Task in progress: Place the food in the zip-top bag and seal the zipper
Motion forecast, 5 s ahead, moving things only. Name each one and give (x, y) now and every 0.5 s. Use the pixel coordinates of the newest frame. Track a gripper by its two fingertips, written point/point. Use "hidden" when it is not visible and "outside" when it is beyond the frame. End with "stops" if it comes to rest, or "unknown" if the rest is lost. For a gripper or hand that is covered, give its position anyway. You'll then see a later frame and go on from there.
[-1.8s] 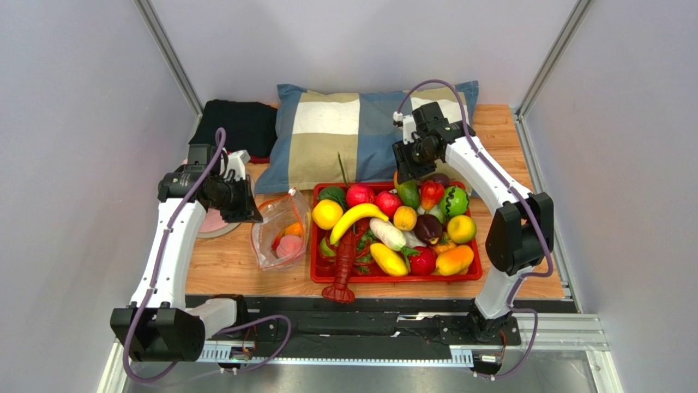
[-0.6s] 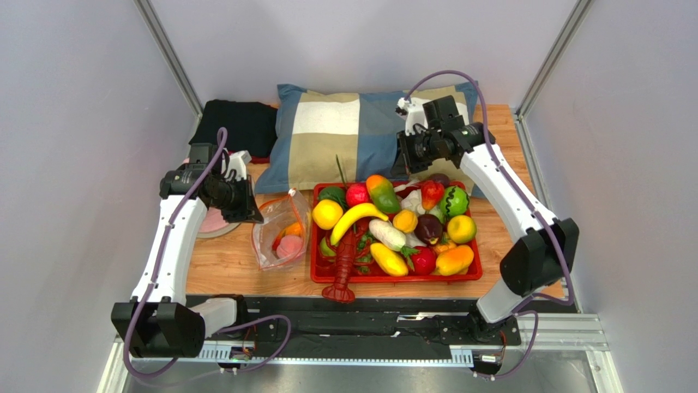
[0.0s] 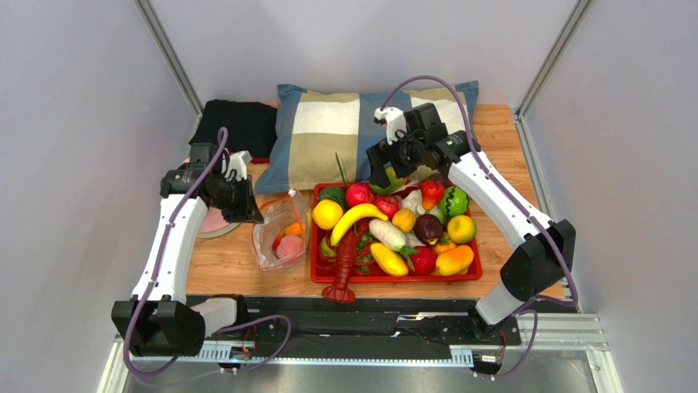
green and orange mango: (389, 180) (387, 184) (387, 187) (386, 181) (352, 193) (289, 237) (278, 246) (282, 237) (294, 230) stops
right gripper: (380, 187)/(400, 175) (384, 196)/(401, 203) (382, 201)/(401, 202) (381, 192)/(398, 193) (346, 193)/(361, 208) (280, 223)/(294, 253) (277, 230)/(295, 260) (318, 208)/(340, 235) (414, 196)/(435, 185) (423, 199)/(444, 192) (423, 201)/(442, 195)

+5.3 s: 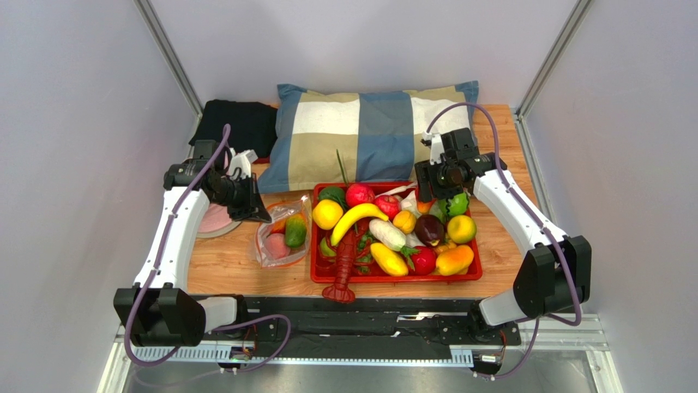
red-orange bell pepper: (426, 198) (407, 188) (304, 217) (281, 237) stops
yellow banana: (356, 218) (356, 218) (356, 218) (356, 218) (356, 218) (356, 218) (355, 218) (355, 220) (354, 213) (318, 212) (302, 211)
right gripper: (423, 202)/(440, 198) (407, 193)/(422, 197) (304, 203)/(313, 230) (276, 223)/(286, 250) (333, 216)/(347, 232) (373, 210)/(392, 218) (366, 210)/(382, 218) (369, 214)/(380, 219) (372, 207)/(382, 212) (325, 202)/(334, 212) (306, 198)/(316, 202)

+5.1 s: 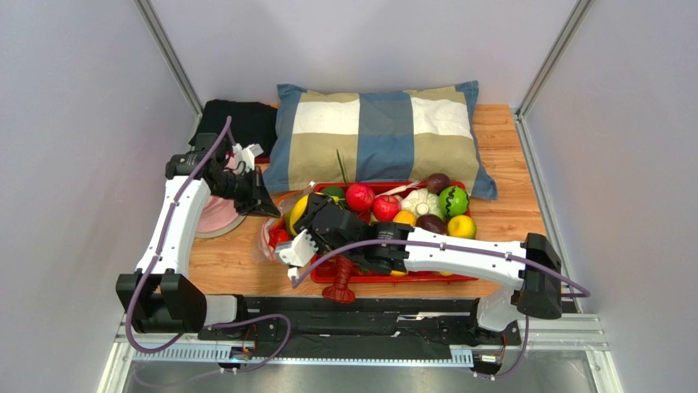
red-orange bell pepper: (279, 239) (280, 241) (285, 244) (297, 241) stops
white radish with green leaves: hidden hidden (395, 240) (395, 240) (395, 240) (394, 240) (391, 239) (382, 233) stops
pink peach: hidden hidden (271, 252) (278, 255) (282, 257) stops
right gripper: (305, 196)/(316, 198) (291, 192)/(303, 198) (288, 198)/(303, 206) (309, 183)/(330, 199) (366, 182)/(378, 205) (394, 231)/(415, 242) (395, 243)/(412, 250) (402, 240)/(412, 243) (394, 235)/(412, 239) (377, 236)/(396, 233) (373, 237)/(390, 230)

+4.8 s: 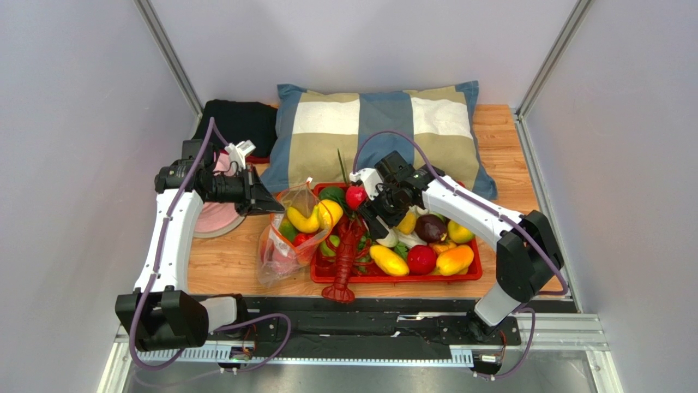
clear zip-top bag: (292, 231) (292, 231) (291, 231) (292, 232) (292, 233) (290, 233) (289, 233) (286, 233) (281, 221) (281, 231) (280, 232)
yellow banana: (306, 221) (306, 221) (306, 221) (306, 221) (306, 219) (305, 219) (304, 220) (302, 225) (298, 217) (292, 223) (290, 222)
white radish with green leaves: (381, 230) (381, 232) (371, 200) (320, 190) (301, 203) (291, 222) (291, 228) (279, 234) (278, 220) (273, 233) (268, 236)
left gripper: (285, 210)/(282, 212) (285, 211)/(282, 213) (285, 212)/(282, 214) (286, 208)/(283, 210) (284, 205)/(282, 207) (282, 204)/(280, 207) (281, 209)/(279, 212) (280, 214)/(277, 216) (268, 202)/(266, 204) (277, 208)/(274, 210) (282, 215)/(279, 217)
right gripper: (373, 237)/(390, 230) (372, 237)/(389, 228) (362, 202)/(382, 208) (311, 185)/(331, 194) (291, 198)/(312, 203) (281, 221)/(306, 224) (317, 205)/(339, 213) (325, 218)/(334, 221) (304, 213)/(308, 214) (285, 212)/(289, 213) (279, 206)/(283, 208)

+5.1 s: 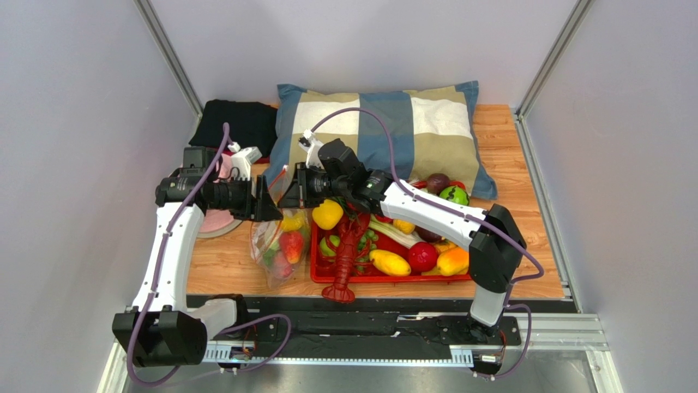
clear zip-top bag: (279, 231) (281, 227) (278, 223) (272, 220) (275, 211) (278, 210) (275, 212) (268, 221) stops
green and orange mango: (298, 235) (299, 230) (297, 225) (291, 219) (299, 214) (299, 214) (298, 216) (292, 225) (288, 237) stops
red-orange bell pepper: (291, 247) (291, 242) (287, 238) (281, 237) (277, 227) (272, 225) (272, 226) (267, 235) (255, 229) stops
yellow banana: (290, 222) (290, 217) (288, 212) (282, 209) (291, 205) (293, 205) (291, 207) (281, 221) stops
white radish with green leaves: (267, 236) (269, 232) (267, 229) (266, 225) (271, 209) (277, 202) (276, 202) (266, 215) (282, 211) stops
pink peach: (281, 265) (283, 261) (280, 257) (273, 254) (262, 234) (257, 230) (257, 230) hidden hidden hidden (246, 233)
left gripper: (282, 216)/(279, 218) (285, 215)/(282, 217) (283, 214)/(280, 217) (269, 215)/(266, 217) (268, 204)/(264, 207) (272, 201)/(269, 204) (270, 199)/(265, 203) (264, 206)/(236, 221) (277, 201)/(246, 220) (278, 196)/(247, 212) (287, 200)/(256, 211)
right gripper: (278, 204)/(282, 206) (276, 200)/(281, 202) (277, 195)/(284, 197) (296, 191)/(314, 196) (323, 183)/(320, 209) (312, 177)/(312, 202) (300, 184)/(301, 188) (284, 198)/(285, 201) (280, 192)/(281, 196) (282, 193)/(283, 197) (288, 197)/(289, 200)

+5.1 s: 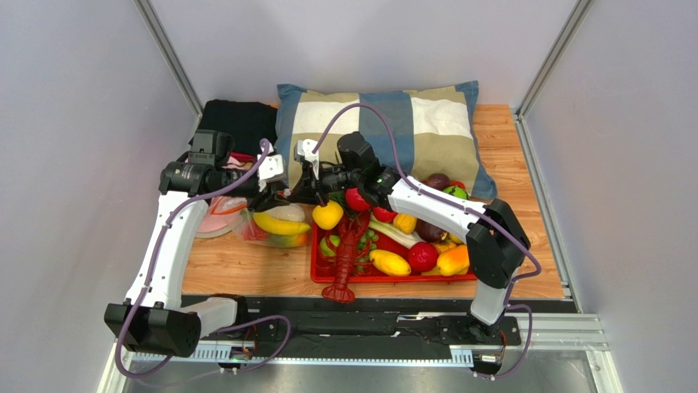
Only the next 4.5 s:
clear zip-top bag: (269, 221) (270, 221) (272, 220) (275, 216) (276, 211) (278, 202) (281, 206) (285, 217) stops
green and orange mango: (287, 237) (286, 237) (288, 235) (294, 230) (297, 224) (297, 214) (296, 213) (297, 221) stops
red-orange bell pepper: (255, 230) (257, 232) (260, 233) (267, 233) (271, 228) (277, 219) (286, 220) (294, 229) stops
yellow banana: (279, 225) (281, 226) (283, 224) (288, 218) (290, 210) (286, 196) (285, 194) (288, 203) stops
white radish with green leaves: (285, 213) (285, 213) (285, 212) (285, 208) (287, 203) (277, 200) (272, 210) (278, 222) stops
pink peach: (246, 233) (247, 233) (248, 235) (251, 236) (254, 235) (264, 234) (278, 240) (286, 249) stops
left gripper: (288, 201)/(257, 211) (289, 198)/(273, 203) (278, 200)/(274, 203) (254, 208)/(250, 211) (240, 218)/(237, 221) (245, 220)/(242, 224) (263, 229)/(258, 233) (279, 237)/(265, 242) (283, 204)/(253, 213) (291, 160)/(267, 165)
right gripper: (289, 198)/(290, 201) (289, 199)/(291, 203) (295, 193)/(297, 197) (304, 181)/(305, 185) (307, 171)/(308, 175) (293, 162)/(294, 166) (281, 170)/(283, 174) (287, 177)/(297, 182) (329, 152)/(354, 164) (415, 136)/(434, 156)

